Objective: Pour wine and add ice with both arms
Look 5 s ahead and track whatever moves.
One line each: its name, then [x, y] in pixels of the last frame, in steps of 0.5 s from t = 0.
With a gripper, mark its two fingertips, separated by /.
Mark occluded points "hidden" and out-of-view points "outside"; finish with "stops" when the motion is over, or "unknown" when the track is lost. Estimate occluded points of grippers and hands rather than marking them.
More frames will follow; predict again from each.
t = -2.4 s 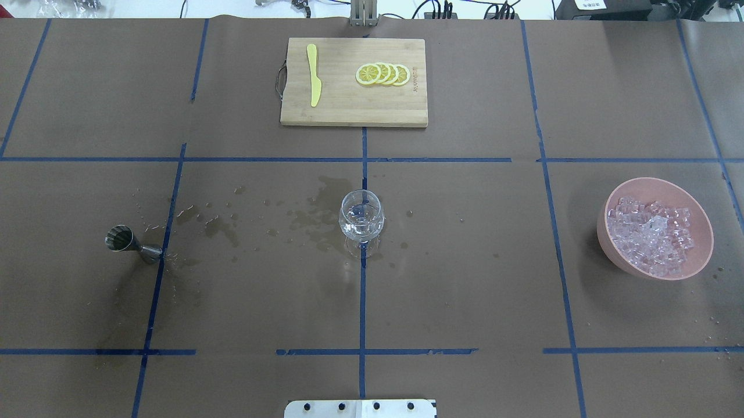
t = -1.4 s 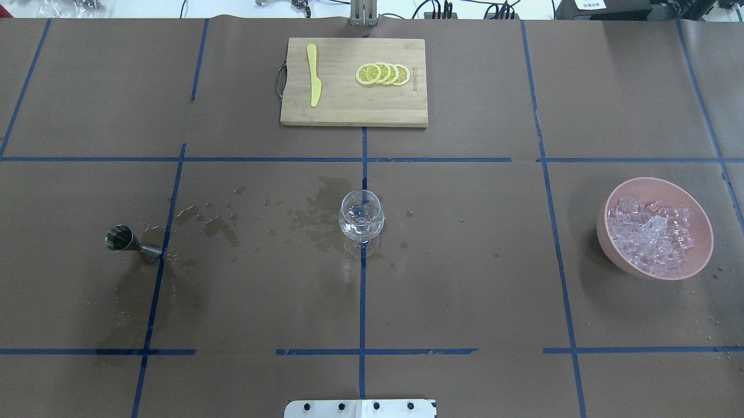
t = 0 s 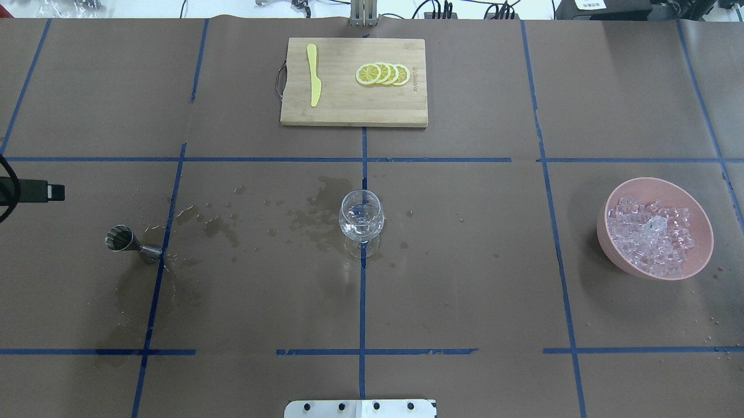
robot's left gripper: [11, 193]/[63, 194] [48, 244]/[100, 241] [70, 286]/[123, 279] [74, 299]/[128, 291] [99, 295]/[149, 290] [119, 288]/[167, 284] [114, 272]/[161, 267] [110, 261]/[155, 256] [119, 246]/[159, 240] [117, 239]/[156, 233] [127, 238]/[162, 232]
robot's right gripper: outside outside outside outside outside outside outside [734, 141]/outside stops

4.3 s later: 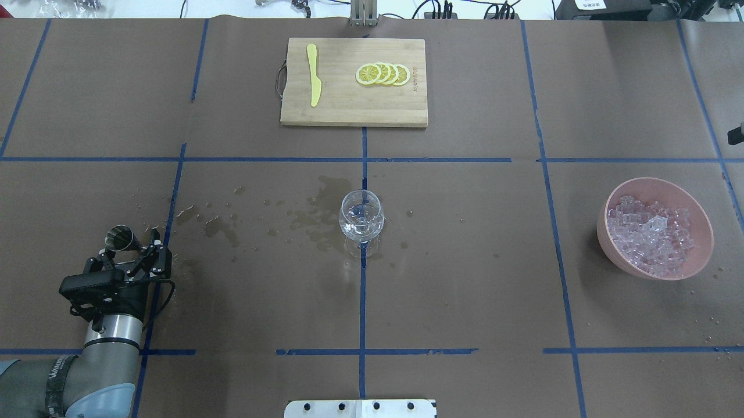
steel jigger: [133, 244] [133, 244] [133, 244] [133, 244] [133, 244] [132, 241] [131, 236] [136, 222] [144, 203] [180, 176] [218, 149]
robot's left gripper: [116, 239]/[155, 233] [125, 239]/[162, 233] [127, 236]/[160, 231] [125, 235]/[155, 230] [130, 233]/[150, 230] [132, 233]/[146, 231] [136, 229]/[146, 227] [137, 222]/[147, 220] [150, 199]/[161, 197] [174, 166]/[186, 166] [216, 140]/[229, 140]

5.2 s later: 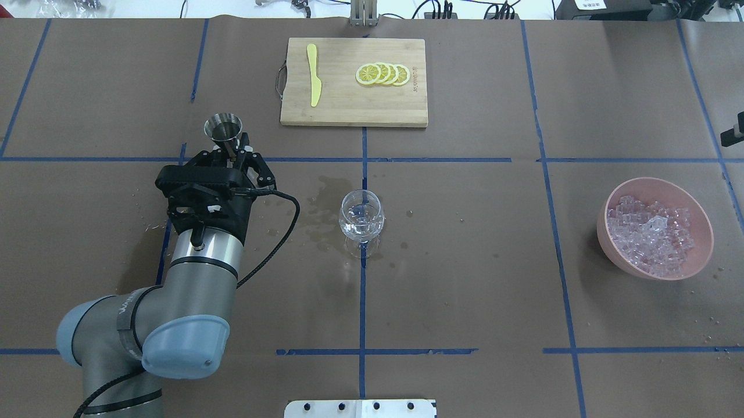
steel jigger: [231, 139] [268, 143] [290, 149] [297, 153] [300, 160] [304, 172] [309, 183] [312, 190] stops
robot's left gripper: [232, 137]/[244, 138] [272, 142]/[284, 145] [290, 148]/[302, 151] [298, 152]/[310, 155] [297, 154]/[309, 157] [302, 167]/[314, 172] [305, 171]/[315, 176] stops

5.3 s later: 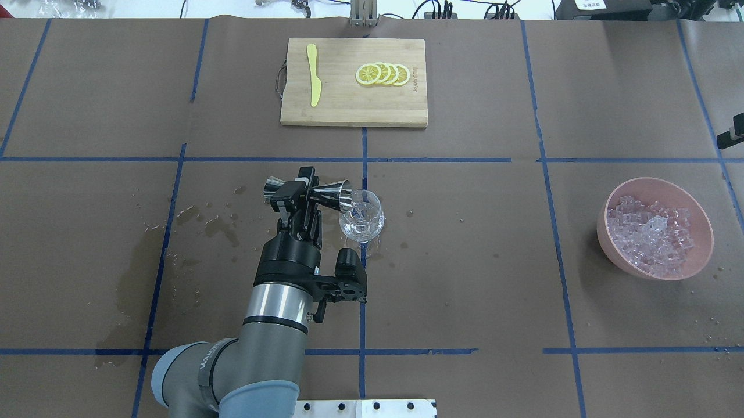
steel jigger: [309, 193] [307, 191] [309, 188] [314, 185] [311, 183] [315, 181] [310, 175] [301, 169] [284, 159] [253, 148] [202, 151]
robot's left gripper: [308, 169]/[311, 176] [306, 165]/[308, 173] [311, 162]/[311, 169] [315, 159]/[316, 167] [309, 157]/[314, 165] [306, 157]/[314, 164] [301, 155]/[313, 160] [297, 156]/[309, 161] [283, 146]/[296, 150] [254, 138]/[266, 142] [205, 149]/[217, 152]
robot's right gripper: [719, 144]/outside [719, 144]/outside [719, 144]/outside [719, 144]/outside [719, 144]/outside [718, 143]/outside [718, 141]/outside [717, 142]/outside [700, 149]/outside [677, 164]/[726, 168] [663, 180]/[712, 182]

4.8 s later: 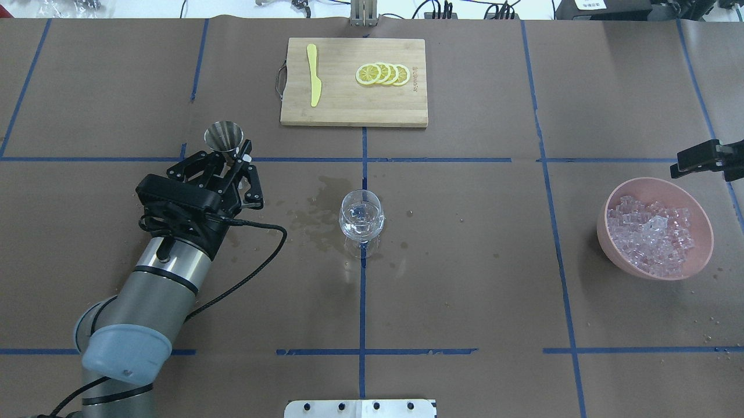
steel jigger: [233, 146] [170, 156] [131, 154] [114, 153] [110, 152] [107, 151] [104, 153] [96, 156] [89, 159] [77, 169] [73, 181]
clear ice cube: [650, 224] [650, 224] [650, 224] [650, 224] [650, 224] [650, 224] [650, 224] [650, 224] [653, 222] [659, 211] [659, 205]
robot's left gripper: [233, 141]/[245, 144] [179, 155]/[191, 157] [145, 149]/[157, 151] [127, 150]/[139, 151] [125, 149]/[138, 151] [124, 148]/[137, 150] [119, 149]/[132, 151] [112, 152]/[124, 154] [104, 156]/[117, 157] [93, 167]/[104, 168] [88, 177]/[99, 176]
robot's right gripper: [672, 173]/[722, 176] [656, 187]/[705, 189] [652, 199]/[699, 202] [641, 204]/[686, 207] [636, 217]/[680, 221] [638, 222]/[674, 225] [640, 223]/[670, 226] [648, 225]/[659, 225] [651, 223]/[662, 223] [659, 211]/[670, 212] [660, 204]/[670, 205]

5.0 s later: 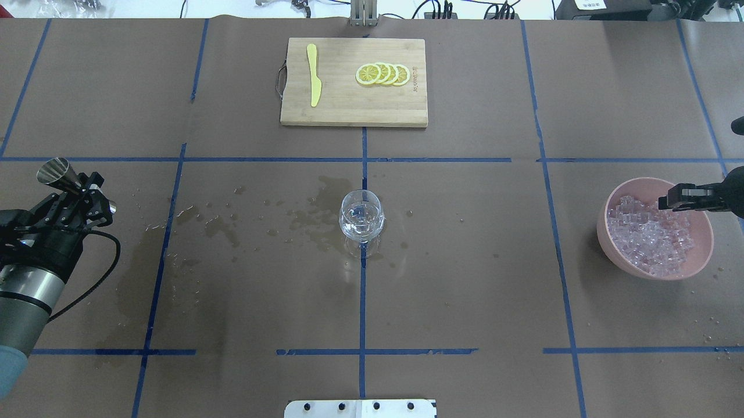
steel jigger: [73, 182] [82, 204] [107, 222] [114, 227] [120, 231] [124, 234] [127, 236] stops
robot's left gripper: [88, 178]/[98, 177] [94, 194]/[105, 193] [120, 212]/[130, 211] [123, 220]/[132, 220] [131, 222]/[141, 221] [133, 222]/[142, 222] [131, 223]/[142, 222] [126, 224]/[146, 223] [113, 230]/[158, 229] [111, 233]/[156, 233] [105, 241]/[150, 243]

